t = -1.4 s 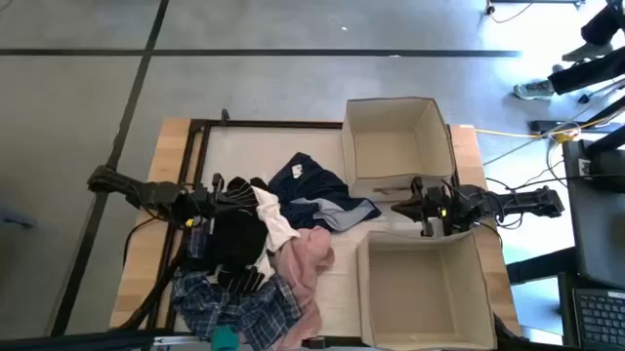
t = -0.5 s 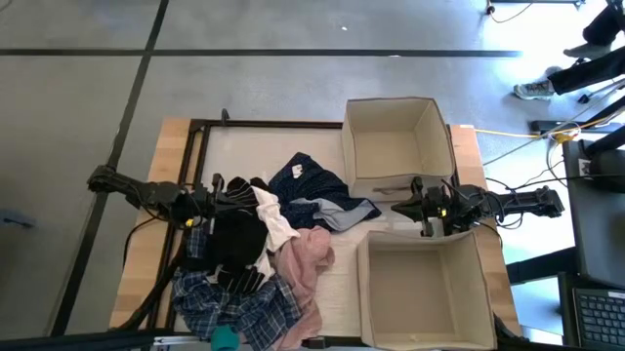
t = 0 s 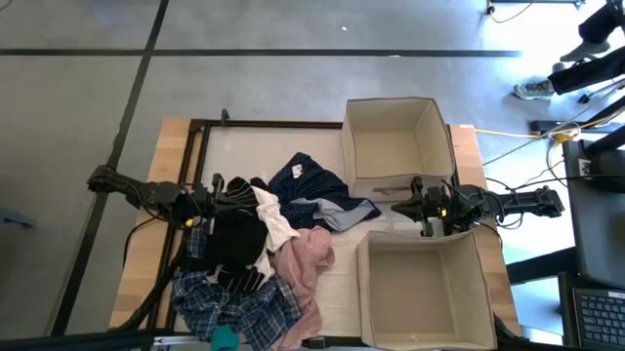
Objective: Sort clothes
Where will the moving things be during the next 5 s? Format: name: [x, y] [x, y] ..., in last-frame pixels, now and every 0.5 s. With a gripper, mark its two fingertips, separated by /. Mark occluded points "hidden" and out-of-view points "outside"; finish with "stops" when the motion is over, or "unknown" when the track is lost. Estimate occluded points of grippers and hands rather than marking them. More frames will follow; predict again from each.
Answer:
robot's right gripper: [391, 209]/[391, 208] [391, 209]/[391, 208] [391, 209]/[391, 208] [391, 209]/[391, 208] [391, 209]/[391, 208] [391, 208]/[391, 208] [402, 200]/[401, 199] [395, 190]/[395, 189] [348, 180]/[348, 179] [298, 192]/[298, 191] [283, 218]/[283, 205]

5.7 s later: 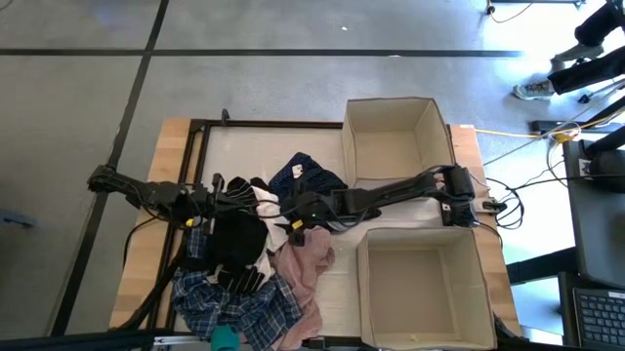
white sock: [278, 226] [278, 227] [277, 226] [277, 220] [283, 198] [315, 168] [351, 139] [386, 119] [397, 132] [384, 153] [378, 160]
robot's right gripper: [274, 224]/[277, 204] [273, 221]/[275, 210] [275, 213]/[275, 212] [276, 199]/[276, 199] [285, 183]/[285, 183] [316, 149]/[316, 148] [364, 112]/[364, 112] [399, 102]/[400, 101] [396, 116]/[397, 116] [390, 131]/[391, 130] [372, 141]/[383, 132]

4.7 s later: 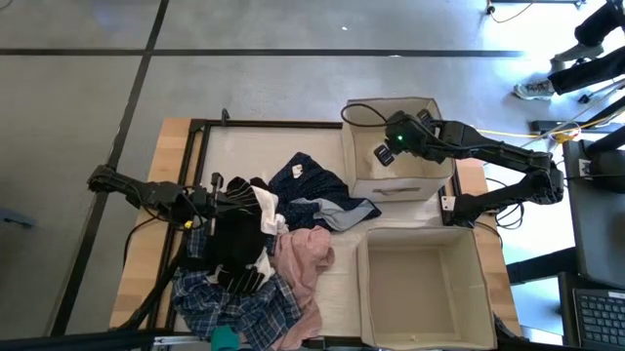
white sock: [270, 211] [270, 211] [270, 211] [270, 211] [270, 211] [270, 211] [270, 211] [270, 211] [270, 211] [271, 210] [281, 200]
robot's right gripper: [387, 134]/[393, 129] [357, 144]/[366, 134] [320, 171]/[326, 158] [300, 198]/[303, 183] [284, 214]/[284, 199] [275, 214]/[275, 200] [269, 221]/[269, 206] [275, 227]/[274, 213] [275, 223]/[274, 217] [274, 217]/[274, 215] [281, 194]/[281, 192]

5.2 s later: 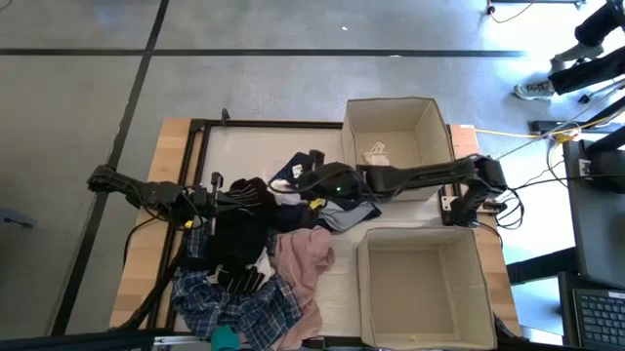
white sock: [287, 193] [307, 166] [341, 141] [368, 132] [378, 147] [378, 160] [376, 164] stops
robot's right gripper: [286, 184]/[286, 182] [310, 154]/[311, 152] [343, 132]/[344, 131] [387, 116]/[389, 115] [391, 135]/[392, 134] [385, 141]/[388, 137] [366, 154]/[376, 143] [325, 190]/[328, 175] [299, 224]/[299, 208] [277, 242]/[276, 227] [261, 253]/[260, 238]

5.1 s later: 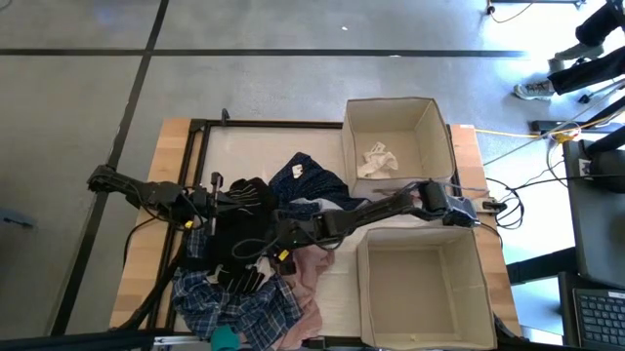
white striped sock: [262, 266] [262, 266] [263, 267] [264, 263] [265, 257] [266, 252] [277, 233] [304, 199] [342, 158] [366, 136] [375, 140]
robot's right gripper: [263, 256]/[261, 241] [269, 266]/[265, 252] [261, 257]/[259, 242] [262, 253]/[261, 244] [264, 242]/[263, 240] [273, 234]/[273, 232] [288, 217]/[288, 215] [313, 187]/[313, 186] [357, 149]/[358, 147] [391, 122]/[392, 121] [395, 127]/[396, 126]

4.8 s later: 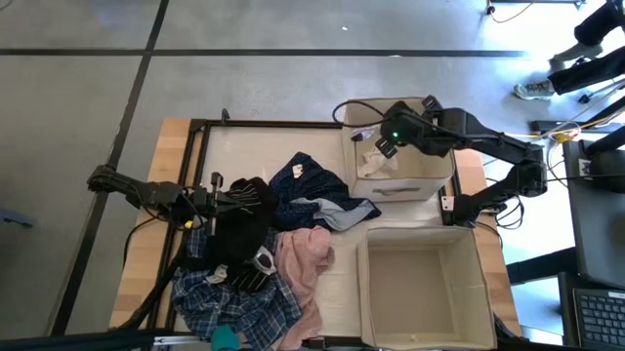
white striped sock: [369, 132] [384, 153] [383, 166] stops
robot's right gripper: [396, 120]/[397, 119] [394, 135]/[396, 133] [388, 145]/[397, 135] [355, 158]/[362, 147] [324, 189]/[327, 175] [300, 226]/[300, 211] [280, 246]/[279, 232] [271, 255]/[270, 242] [267, 264]/[265, 251] [263, 263]/[262, 251] [265, 257]/[265, 255]

